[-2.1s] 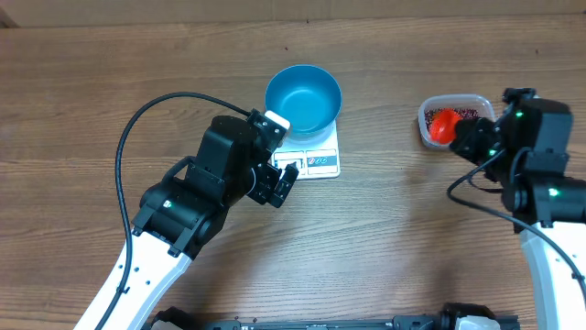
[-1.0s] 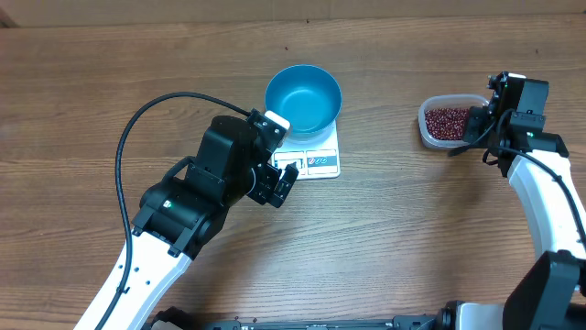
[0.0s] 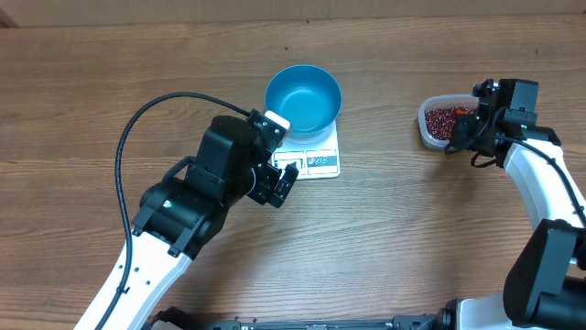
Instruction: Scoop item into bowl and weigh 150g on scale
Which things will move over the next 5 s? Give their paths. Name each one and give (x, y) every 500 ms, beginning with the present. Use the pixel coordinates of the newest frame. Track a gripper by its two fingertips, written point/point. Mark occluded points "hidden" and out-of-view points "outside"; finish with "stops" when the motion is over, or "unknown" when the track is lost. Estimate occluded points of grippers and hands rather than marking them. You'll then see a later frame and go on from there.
red measuring scoop: (463, 117) (460, 124) (457, 125) (455, 123) (460, 124) (455, 123) (464, 121) (467, 113) (461, 107) (451, 102) (400, 107)
robot's right gripper: (458, 131)/(458, 131) (457, 132)/(457, 132) (455, 134)/(455, 134) (451, 134)/(451, 134) (464, 136)/(464, 136) (459, 134)/(459, 134) (474, 134)/(474, 134) (478, 128)/(478, 128) (479, 123)/(479, 123) (462, 121)/(462, 121) (417, 123)/(417, 123)

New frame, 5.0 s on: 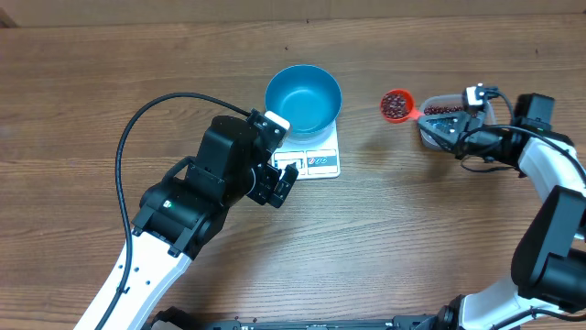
red measuring scoop: (400, 107) (361, 107) (338, 101) (324, 96) (318, 94) (312, 92) (307, 92) (304, 92) (302, 92) (311, 83) (342, 69)
robot's right gripper: (417, 123)/(417, 123) (381, 120)/(381, 120) (357, 113)/(357, 113) (344, 105)/(344, 105) (345, 104)/(345, 104) (337, 103)/(337, 103) (322, 108)/(322, 108) (323, 107)/(323, 107) (324, 107)/(324, 107) (335, 96)/(335, 96) (352, 85)/(352, 85)

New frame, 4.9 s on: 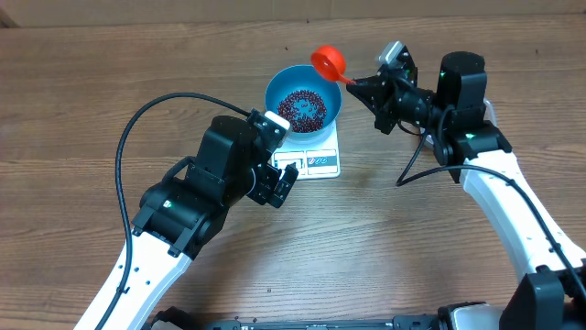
red measuring scoop: (331, 65) (390, 82) (450, 94) (479, 103) (471, 110) (463, 115) (456, 120) (451, 123) stops
robot's right gripper: (351, 85)/(351, 85) (401, 94)/(401, 94) (454, 108)/(454, 108) (479, 121)/(479, 121) (468, 127)/(468, 127) (462, 134)/(462, 134) (453, 138)/(453, 138) stops

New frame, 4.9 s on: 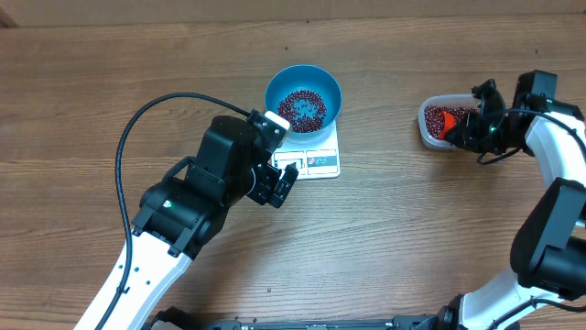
red measuring scoop: (448, 126) (449, 126) (448, 126) (447, 125) (453, 124) (454, 123) (453, 122) (457, 121) (460, 118) (462, 111) (450, 105)
robot's right gripper: (446, 138)/(446, 138) (451, 137)/(451, 137) (451, 136)/(451, 136) (450, 134)/(450, 134) (454, 136)/(454, 136) (467, 138)/(467, 138) (465, 137)/(465, 137) (473, 133)/(473, 133) (472, 133)/(472, 133) (473, 129)/(473, 129) (478, 121)/(478, 121)

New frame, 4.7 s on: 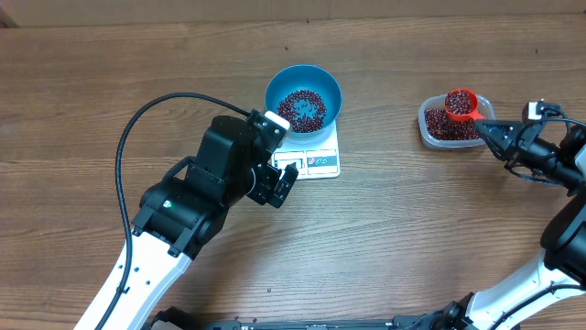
red measuring scoop: (463, 106) (441, 105) (419, 103) (396, 103) (366, 111) (353, 112) (352, 107) (351, 103) (351, 98) (327, 97) (326, 96)
robot's right gripper: (475, 124)/(475, 124) (477, 120)/(477, 120) (437, 118)/(437, 118) (416, 120)/(416, 120) (383, 127)/(383, 127) (371, 130)/(371, 130) (371, 124)/(371, 124) (371, 119)/(371, 119) (371, 113)/(371, 113) (347, 110)/(347, 110) (342, 108)/(342, 108)

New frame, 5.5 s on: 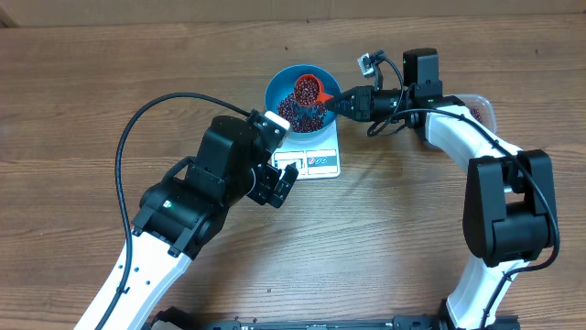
red measuring scoop: (311, 91) (311, 89) (309, 89) (310, 87) (314, 80) (345, 76) (407, 91) (469, 106) (482, 113) (476, 120) (479, 116)
robot's right gripper: (328, 105)/(328, 105) (329, 104)/(329, 104) (329, 104)/(329, 104) (333, 97)/(333, 97) (333, 98)/(333, 98) (380, 83)/(380, 83) (484, 116)/(484, 116) (488, 127)/(488, 127) (482, 128)/(482, 128) (475, 139)/(475, 139) (481, 130)/(481, 130)

